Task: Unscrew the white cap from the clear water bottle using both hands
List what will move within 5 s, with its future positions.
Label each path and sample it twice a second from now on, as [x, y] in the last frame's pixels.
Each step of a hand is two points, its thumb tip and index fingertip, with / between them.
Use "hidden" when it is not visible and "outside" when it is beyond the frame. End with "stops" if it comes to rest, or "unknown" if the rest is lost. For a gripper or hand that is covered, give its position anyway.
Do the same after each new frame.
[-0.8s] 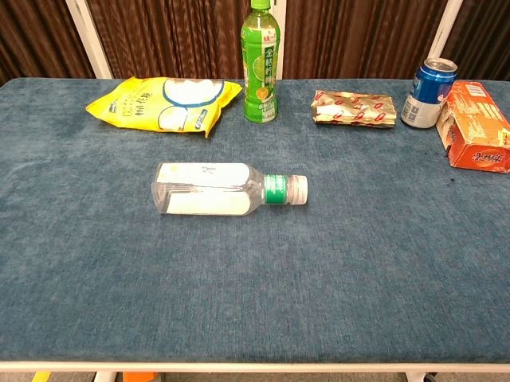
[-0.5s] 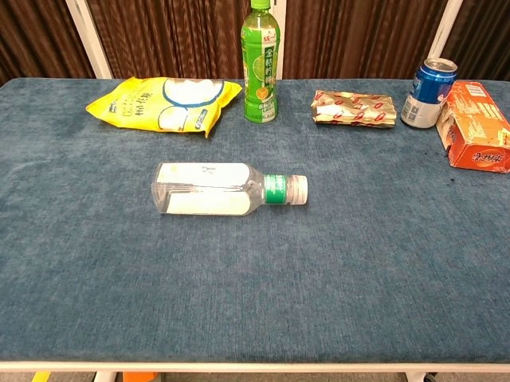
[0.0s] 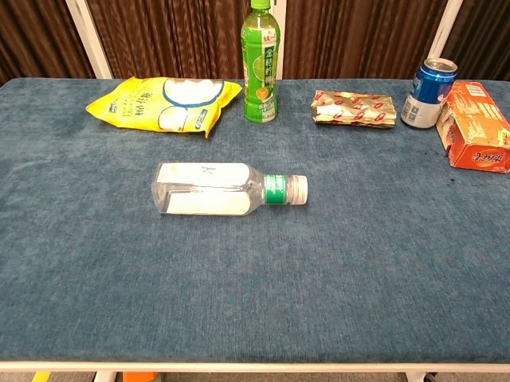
clear plastic water bottle: [220, 189] [220, 189] [220, 188] [222, 189] [228, 185] [260, 131] [275, 113] [280, 111] [280, 117] stops
white bottle cap: [300, 189] [300, 189] [300, 189] [301, 190] [308, 181] [351, 101] [372, 73] [381, 70] [380, 77] stops
left robot hand: outside [103, 189]/[150, 111] [152, 212]/[188, 154] [178, 213]/[205, 165] [191, 208]/[210, 165] [217, 168]/[231, 114] [232, 153]/[243, 97] [238, 151]/[249, 95] [238, 155]/[249, 99] stops
right robot hand: outside outside outside outside outside [472, 102]/[422, 35] [438, 114]/[394, 46] [421, 120]/[376, 54] [419, 121]/[369, 55] [424, 110]/[374, 45] [424, 117]/[372, 53]

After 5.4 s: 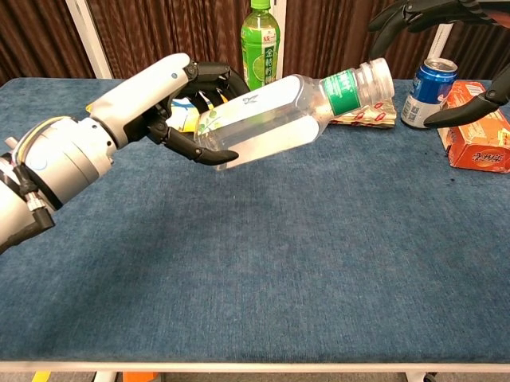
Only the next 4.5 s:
clear plastic water bottle: [280, 119] [284, 111] [286, 102] [287, 103] [279, 108] [240, 133] [179, 165] stops
white bottle cap: [381, 80] [386, 63] [390, 48] [392, 48] [399, 42] [416, 61] [407, 132] [357, 186] [328, 214] [327, 217]
left robot hand: [239, 155]/[250, 99] [243, 150]/[253, 94] [245, 144]/[254, 87] [246, 145]/[254, 88] [238, 150]/[248, 94] [200, 166]/[212, 115] [137, 176]/[155, 128] [84, 148]/[101, 85] [23, 131]/[33, 64] outside
right robot hand: [423, 123]/[371, 59] [421, 93]/[375, 29] [413, 76]/[375, 27] [399, 65]/[372, 28] [404, 60]/[382, 27] [422, 79]/[400, 48] [415, 147]/[392, 123] [394, 173]/[366, 139] [410, 162]/[371, 107] outside

